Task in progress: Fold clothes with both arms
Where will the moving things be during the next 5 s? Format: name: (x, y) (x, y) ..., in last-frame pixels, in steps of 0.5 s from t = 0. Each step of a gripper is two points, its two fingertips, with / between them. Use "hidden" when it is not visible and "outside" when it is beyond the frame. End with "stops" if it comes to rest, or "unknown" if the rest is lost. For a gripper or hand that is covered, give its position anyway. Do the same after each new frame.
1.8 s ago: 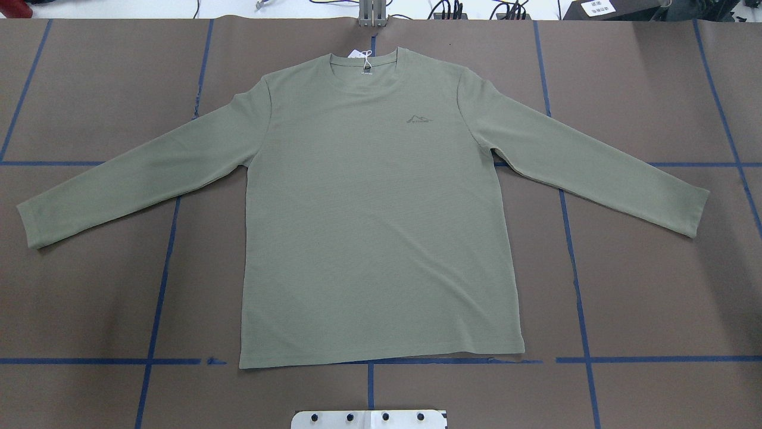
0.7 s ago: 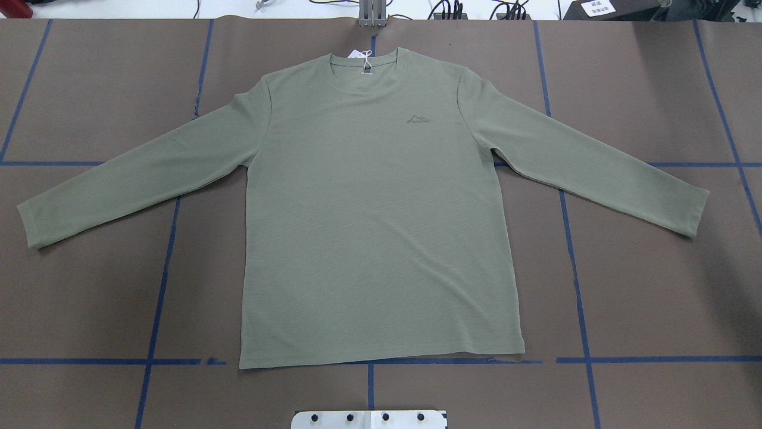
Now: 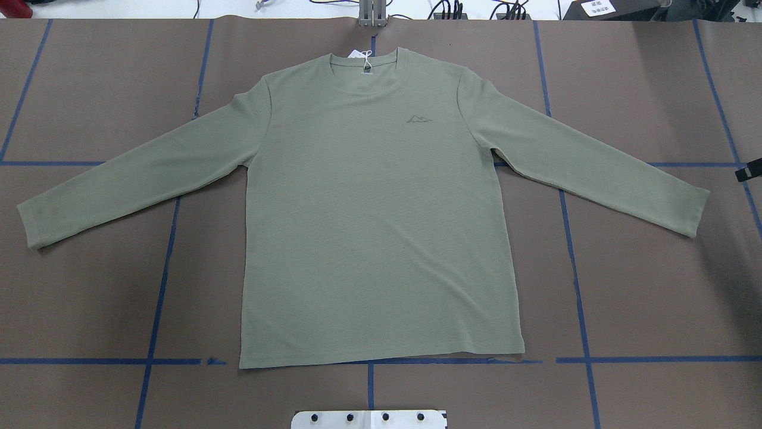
green long-sleeved shirt: (371, 204) (371, 204) (371, 204) (371, 204) (371, 204) (371, 204) (371, 204) (370, 204) (365, 204) (358, 205) (350, 206)
robot's right gripper: (736, 178)/outside (695, 193)/(733, 186) (678, 209)/(714, 201) (676, 216)/(713, 208) (677, 217)/(713, 209) (678, 214)/(697, 210) (685, 213)/(688, 212) (679, 204)/(681, 204) (626, 157)/(627, 157) (526, 109)/(528, 109) (389, 75)/(391, 75)

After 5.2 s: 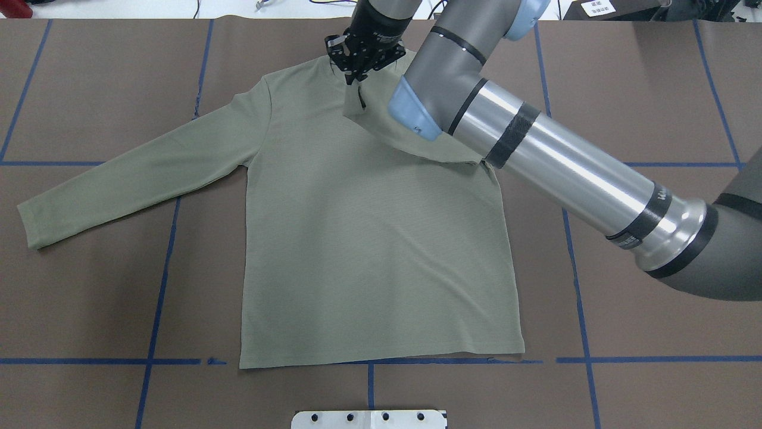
robot's left gripper: outside outside outside outside outside outside outside/(28, 198) (2, 217)/(46, 209) (2, 224)/(46, 216) stops
robot's right gripper: (347, 86)/(349, 86) (275, 121)/(277, 121) (256, 135)/(262, 135) (217, 151)/(253, 148) (231, 143)/(282, 140) (319, 116)/(370, 116) (453, 119)/(502, 111) (528, 122)/(575, 112) (540, 128)/(587, 117) stops

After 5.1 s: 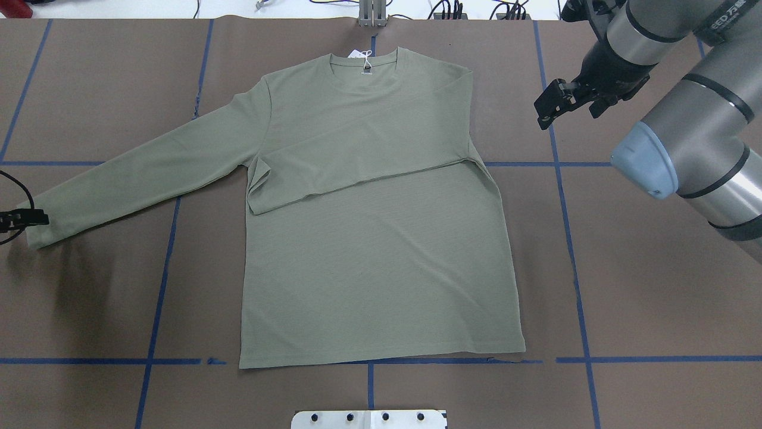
green long-sleeved shirt: (345, 207) (345, 207) (345, 207) (346, 207) (352, 207) (360, 207) (369, 209) (375, 212) stops
robot's left gripper: (6, 227)/(47, 219) (18, 225)/(42, 220) (26, 223)/(36, 221) (35, 219)/(37, 219) (82, 187)/(83, 187) (161, 129)/(163, 128) (269, 94)/(271, 93) (404, 125)/(406, 124) (449, 153)/(450, 152) (460, 182)/(474, 172) (447, 197)/(488, 173)
robot's right gripper: (540, 128)/(587, 117) (541, 126)/(589, 116) (542, 125)/(589, 115) (547, 124)/(594, 114) (576, 140)/(625, 131) (623, 155)/(673, 148) (645, 162)/(696, 158) (655, 165)/(707, 161) (657, 168)/(709, 164) (656, 167)/(708, 164) (649, 164)/(700, 161)

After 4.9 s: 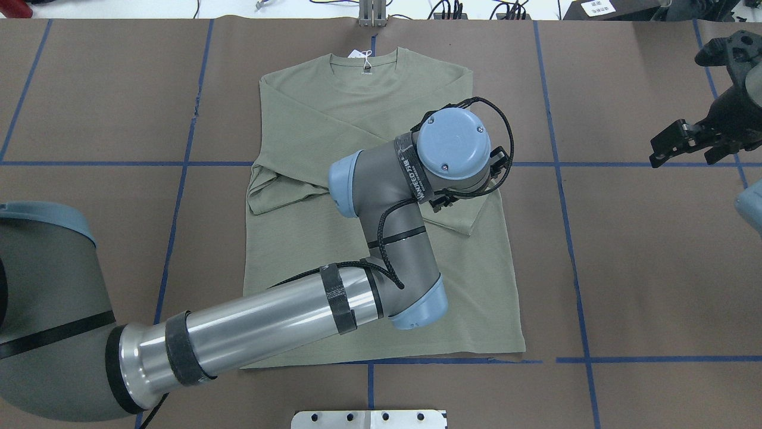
robot's left gripper: (452, 198)/(490, 175) (398, 196)/(441, 177) (288, 222)/(336, 213) (230, 242)/(281, 237) (227, 245)/(279, 240) stops
robot's right gripper: (651, 165)/(702, 161) (603, 177)/(651, 177) (544, 241)/(592, 243) (508, 311)/(554, 311) (502, 336)/(548, 335) (500, 340)/(545, 340) (500, 344)/(543, 343) (504, 344)/(536, 343) (506, 344)/(537, 343) (508, 345)/(535, 344) (521, 344)/(521, 344)

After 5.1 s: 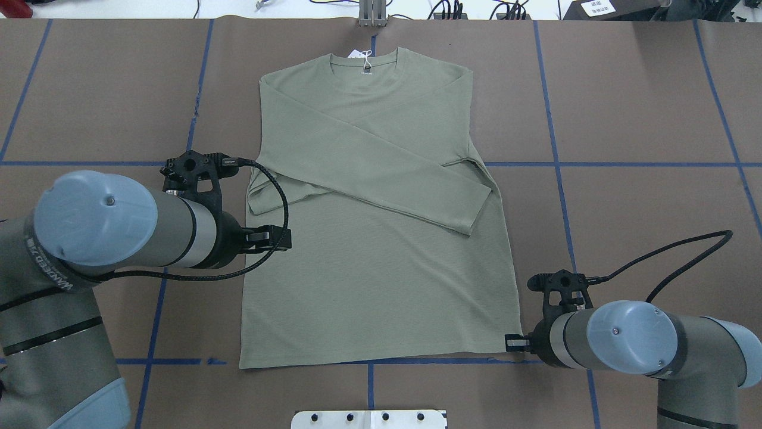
robot's left gripper: (231, 248)/(283, 244) (232, 269)/(283, 263) (234, 331)/(285, 322) (225, 351)/(274, 343) (225, 359)/(270, 351) (229, 360)/(270, 353) (232, 360)/(269, 354) (237, 360)/(266, 355) (250, 358)/(255, 357) (246, 358)/(248, 358) (242, 366)/(244, 366)
robot's right gripper: (520, 344)/(521, 344) (518, 338)/(518, 338) (520, 326)/(521, 326) (519, 323)/(520, 323) (519, 322)/(520, 322) (519, 322)/(520, 322) (520, 321)/(521, 321) (522, 320)/(523, 320) (522, 319)/(523, 319) (526, 316)/(527, 316) (545, 335)/(546, 335)

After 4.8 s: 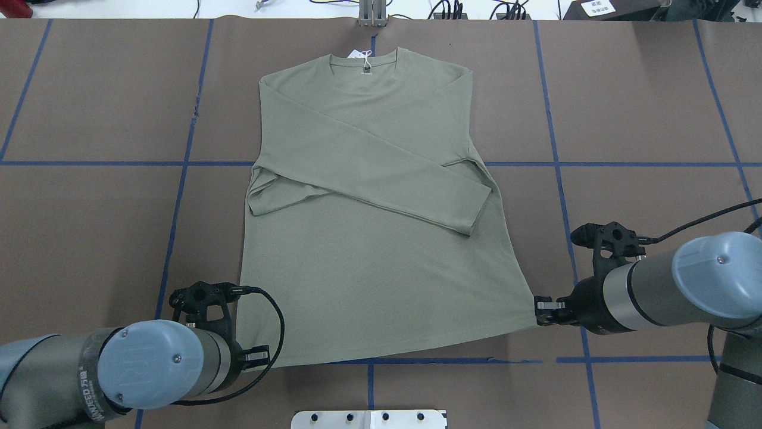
green long-sleeved shirt: (374, 212) (376, 231) (377, 253) (377, 246) (376, 214) (374, 197) (372, 190) (372, 185) (372, 179) (371, 175) (371, 173)
robot's left gripper: (242, 361)/(244, 360) (234, 392)/(236, 392) (231, 418)/(233, 418) (232, 353)/(235, 353) (218, 275)/(220, 275) (222, 223)/(224, 223) (224, 166)/(226, 166) (230, 143)/(231, 143) (236, 131)/(238, 131) (237, 120)/(238, 120) (239, 119)/(241, 119)
robot's right gripper: (537, 320)/(538, 320) (552, 371)/(553, 371) (557, 395)/(558, 395) (537, 331)/(538, 331) (517, 241)/(517, 241) (491, 158)/(491, 158) (488, 131)/(489, 131) (502, 122)/(503, 122) (495, 103)/(496, 103) (490, 98)/(491, 98) (488, 93)/(488, 94)

